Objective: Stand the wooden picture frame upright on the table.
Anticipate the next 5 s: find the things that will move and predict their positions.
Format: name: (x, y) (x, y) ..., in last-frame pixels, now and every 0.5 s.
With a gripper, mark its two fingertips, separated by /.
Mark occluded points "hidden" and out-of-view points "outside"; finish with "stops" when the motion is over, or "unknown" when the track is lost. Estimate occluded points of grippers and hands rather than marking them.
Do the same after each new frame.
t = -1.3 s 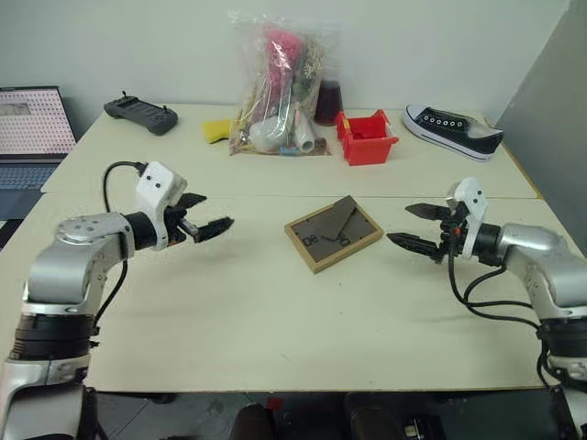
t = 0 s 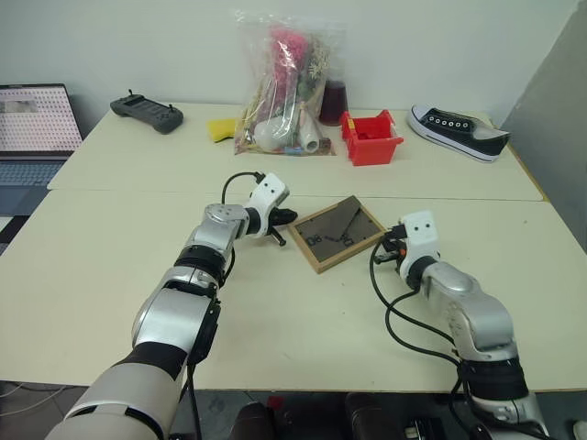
wooden picture frame: (335, 233) (334, 235) (332, 238) (329, 242) (321, 262) (316, 274) (307, 279) (298, 283) (298, 274) (294, 230) (299, 225)
left gripper: (297, 216)/(297, 214) (301, 226)/(300, 224) (300, 234)/(300, 231) (300, 242)/(300, 239) (278, 272)/(277, 268) (266, 297)/(264, 295) (288, 300)/(284, 306) (307, 301)/(302, 310) (302, 303)/(298, 308) (291, 266)/(288, 269) (294, 260)/(292, 264)
right gripper: (382, 239)/(384, 236) (373, 237)/(375, 233) (366, 239)/(368, 236) (360, 242)/(360, 238) (357, 253)/(358, 250) (356, 258)/(357, 255) (340, 264)/(341, 262) (328, 272)/(330, 270) (338, 259)/(340, 255) (333, 225)/(338, 209) (279, 213)/(295, 185)

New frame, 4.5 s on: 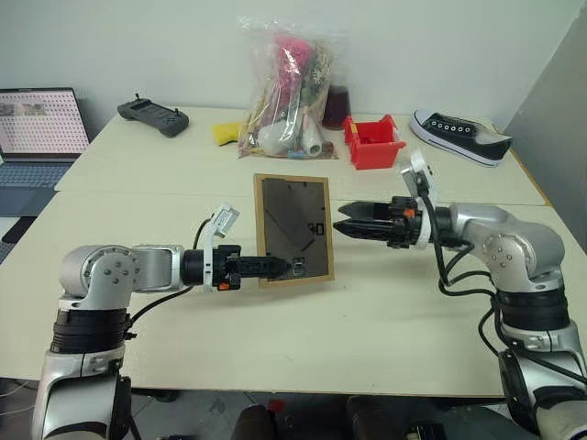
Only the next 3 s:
wooden picture frame: (294, 230) (299, 225) (307, 228) (315, 239) (327, 240) (332, 236) (336, 231)
left gripper: (291, 266)/(288, 269) (294, 260)/(292, 264) (300, 264)/(297, 268) (305, 276)/(302, 278) (317, 277)/(313, 279) (299, 258)/(297, 262) (282, 240)/(281, 246)
right gripper: (333, 225)/(338, 209) (279, 213)/(295, 185) (305, 242)/(314, 214) (382, 230)/(392, 186) (345, 229)/(339, 192) (346, 232)/(344, 201) (347, 235)/(349, 210)

